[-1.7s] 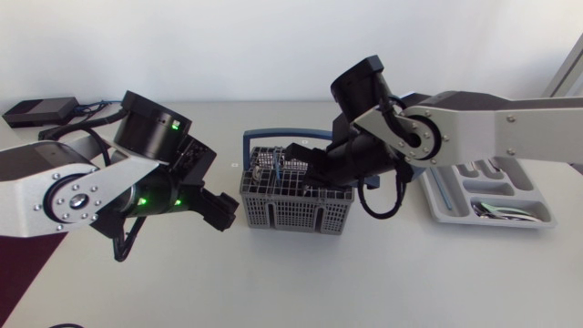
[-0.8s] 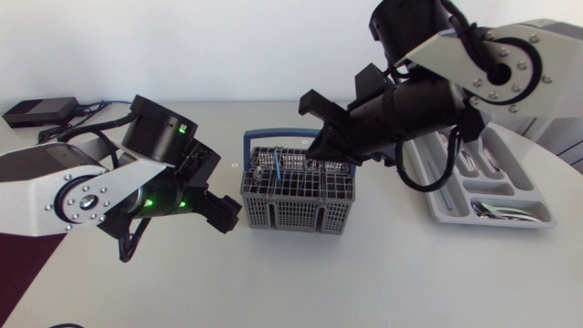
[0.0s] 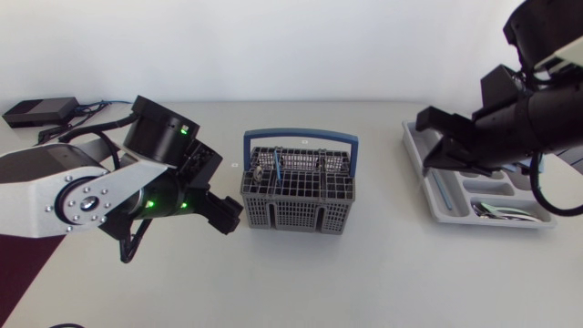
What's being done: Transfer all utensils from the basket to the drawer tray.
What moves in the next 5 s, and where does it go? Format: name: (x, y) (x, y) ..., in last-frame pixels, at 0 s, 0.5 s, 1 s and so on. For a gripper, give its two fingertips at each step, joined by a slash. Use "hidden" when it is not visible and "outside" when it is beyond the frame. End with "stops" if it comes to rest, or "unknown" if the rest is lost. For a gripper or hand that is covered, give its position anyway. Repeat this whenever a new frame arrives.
small metal spoon: (424, 174) (451, 187) (478, 199) (500, 210) (501, 211) (501, 211) (501, 211) (501, 211) (501, 211) (501, 211) hidden
blue straw: (278, 179) (278, 179) (278, 179) (278, 179) (278, 179) (278, 179) (278, 179) (278, 179) (278, 179) (276, 178) (282, 154)
robot's right gripper: (425, 166)/(425, 166) (497, 184)/(497, 184) (511, 192)/(511, 192) (481, 198)/(503, 200) (411, 177)/(443, 179) (310, 173)/(342, 170) (286, 183)/(312, 167) (277, 180)/(296, 168) (272, 175)/(282, 168) (275, 168)/(277, 167) (279, 142)/(280, 141)

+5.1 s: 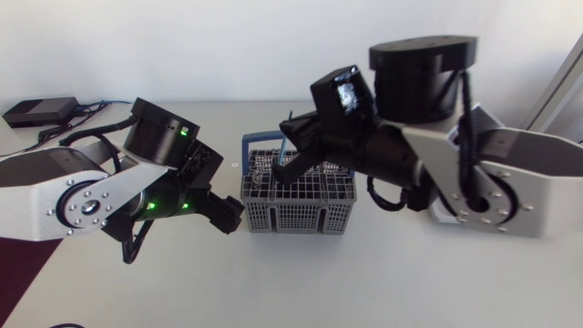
blue straw: (283, 148) (322, 152) (406, 158) (471, 164) (459, 171) (448, 179) (438, 185) stops
robot's left gripper: (207, 180)/(242, 206) (208, 181)/(243, 206) (210, 182)/(244, 208) (210, 182)/(244, 208) (210, 182)/(244, 208) (210, 182)/(244, 208) (209, 182)/(244, 208) (208, 182)/(243, 208) (207, 183)/(241, 208) (197, 180)/(231, 203) (195, 180)/(229, 202)
robot's right gripper: (281, 126)/(282, 126) (318, 134)/(319, 133) (433, 141)/(434, 140) (474, 144)/(475, 144) (451, 149)/(452, 150) (434, 150)/(439, 150) (402, 133)/(428, 131) (321, 171)/(350, 158) (263, 200)/(295, 188) (247, 183)/(264, 178) (254, 177)/(259, 176)

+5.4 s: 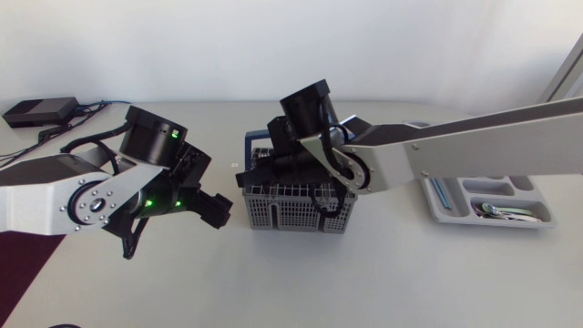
small metal spoon: hidden (257, 165) (259, 150) (353, 162) (446, 173) (501, 190) (498, 205) hidden (501, 210) stops
robot's left gripper: (195, 180)/(230, 202) (200, 185)/(234, 209) (202, 186)/(236, 212) (201, 187)/(235, 213) (202, 187)/(235, 213) (203, 188)/(237, 214) (203, 188)/(237, 214) (203, 188)/(237, 214) (203, 188)/(237, 214) (203, 188)/(237, 214) (196, 185)/(230, 209)
robot's right gripper: (255, 173)/(256, 173) (254, 157)/(254, 157) (255, 137)/(255, 137) (343, 118)/(344, 118) (454, 158)/(455, 158) (509, 171)/(509, 171) (499, 195)/(508, 192) (479, 197)/(517, 185) (383, 181)/(413, 168) (313, 188)/(316, 186) (321, 169)/(323, 168)

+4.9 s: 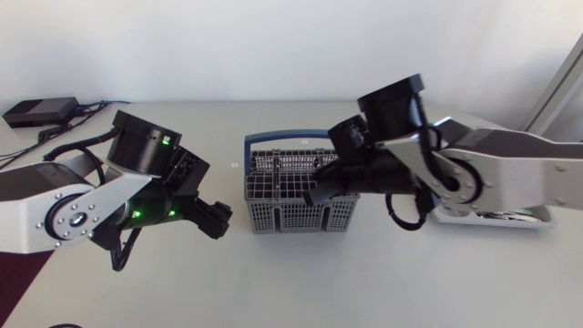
robot's left gripper: (198, 186)/(232, 210) (205, 167)/(240, 188) (234, 175)/(250, 185) (235, 179)/(248, 187) (220, 169)/(234, 177) (222, 184)/(235, 192) (223, 186)/(236, 194) (180, 171)/(208, 185) (134, 165)/(174, 182) (116, 180)/(161, 199) (93, 191)/(142, 204)
robot's right gripper: (314, 179)/(315, 178) (355, 179)/(357, 178) (365, 177)/(367, 176) (368, 185)/(370, 184) (352, 189)/(354, 189) (351, 191)/(352, 190) (351, 190)/(353, 190) (366, 190)/(387, 182) (401, 183)/(441, 169) (437, 191)/(486, 179) (449, 198)/(502, 189)

